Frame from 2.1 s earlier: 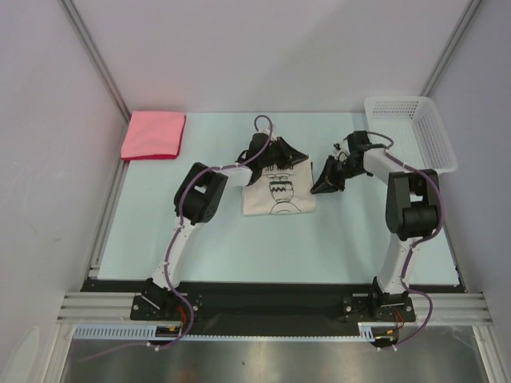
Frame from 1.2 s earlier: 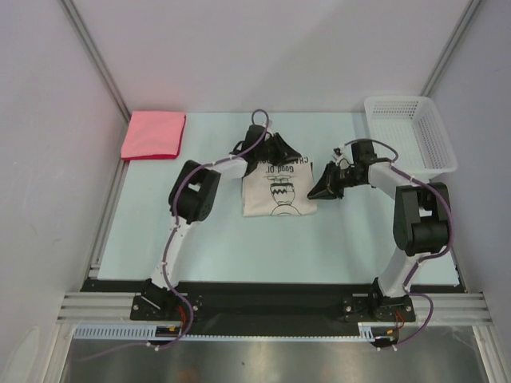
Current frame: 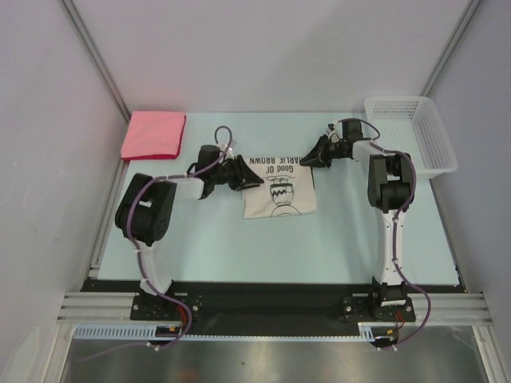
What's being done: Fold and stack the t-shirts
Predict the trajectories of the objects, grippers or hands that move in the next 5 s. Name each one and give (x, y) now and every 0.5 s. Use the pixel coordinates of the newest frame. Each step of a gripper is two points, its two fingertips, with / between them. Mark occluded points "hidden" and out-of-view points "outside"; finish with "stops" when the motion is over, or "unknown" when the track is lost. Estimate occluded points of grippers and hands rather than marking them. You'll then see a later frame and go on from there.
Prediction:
robot's left gripper: (260, 184)/(264, 181) (255, 166)/(257, 163) (225, 154)/(230, 149) (202, 187)/(211, 178) (182, 199)/(193, 182) (181, 207)/(193, 186) (200, 198)/(208, 178) (230, 189)/(238, 169) (240, 185)/(249, 165) (247, 181)/(254, 164) (252, 174)/(257, 162)
robot's right gripper: (300, 163)/(301, 164) (298, 158)/(299, 159) (320, 151)/(329, 155) (264, 216)/(275, 197) (255, 232)/(254, 220) (252, 214)/(252, 214) (255, 208)/(255, 208) (257, 200)/(257, 200) (258, 190)/(258, 190) (260, 184)/(260, 184) (260, 184)/(260, 184)

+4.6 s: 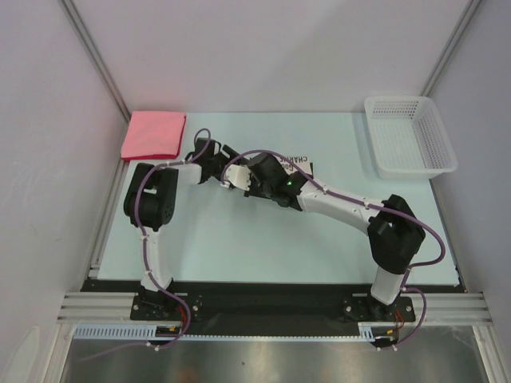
folded white Charlie Brown t-shirt: (279, 187) (279, 187) (272, 187) (237, 175) (196, 154) (182, 142) (174, 135) (170, 131) (162, 129) (159, 126) (155, 127)
robot's left gripper: (247, 181)/(254, 164) (253, 173)/(257, 165) (255, 171)/(255, 171) (221, 159)/(221, 159) (183, 113)/(183, 113) (175, 106)/(175, 106) (169, 97)/(169, 97) (164, 96)/(164, 96) (150, 97)/(150, 97) (146, 91)/(146, 91) (144, 91)/(144, 91)
robot's right gripper: (261, 183)/(261, 183) (260, 184)/(260, 184) (265, 191)/(274, 173) (298, 199)/(312, 183) (290, 204)/(303, 190) (289, 205)/(301, 192) (287, 204)/(298, 191) (285, 200)/(296, 187) (281, 198)/(291, 185) (276, 195)/(286, 183) (269, 195)/(279, 183)

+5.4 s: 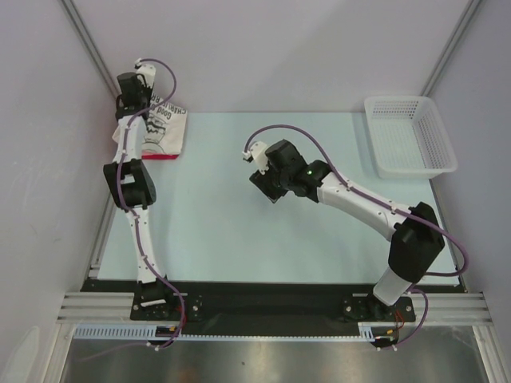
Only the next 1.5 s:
robot's left gripper: (135, 96)/(143, 98) (162, 94)/(189, 95) (248, 202)/(263, 202) (240, 213)/(230, 209)
robot's right gripper: (266, 193)/(276, 181) (289, 191)/(303, 187) (317, 214)/(325, 225) (324, 215)/(323, 231)

